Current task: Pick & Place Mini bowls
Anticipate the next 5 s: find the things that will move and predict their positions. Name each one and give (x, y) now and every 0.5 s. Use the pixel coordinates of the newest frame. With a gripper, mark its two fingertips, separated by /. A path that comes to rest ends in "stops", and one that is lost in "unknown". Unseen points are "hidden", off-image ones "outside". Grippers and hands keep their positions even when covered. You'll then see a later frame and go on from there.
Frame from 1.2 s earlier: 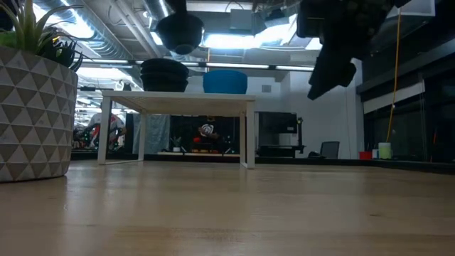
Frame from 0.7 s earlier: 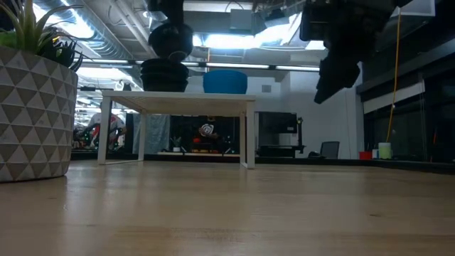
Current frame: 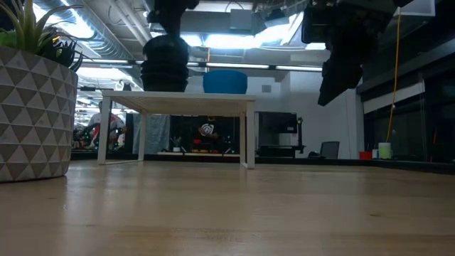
black mini bowl: (166, 52) (164, 60) stops
robot's left gripper: (176, 43)/(176, 43) (171, 51)/(172, 50) (172, 50)/(174, 49) (170, 40)/(173, 37) (164, 17)/(165, 13) outside (146, 14)/(145, 5) (135, 60)/(134, 52) (124, 79)/(121, 71) (123, 79)/(121, 72) (121, 77)/(118, 69)
robot's right gripper: (320, 92)/(317, 103) (315, 88)/(313, 100) (311, 85)/(310, 98) (309, 83)/(309, 97) (290, 66)/(292, 84) (305, 45)/(296, 66) (345, 37)/(332, 57) (363, 37)/(349, 55) (367, 37)/(353, 53) (361, 53)/(350, 68) (361, 53)/(350, 68)

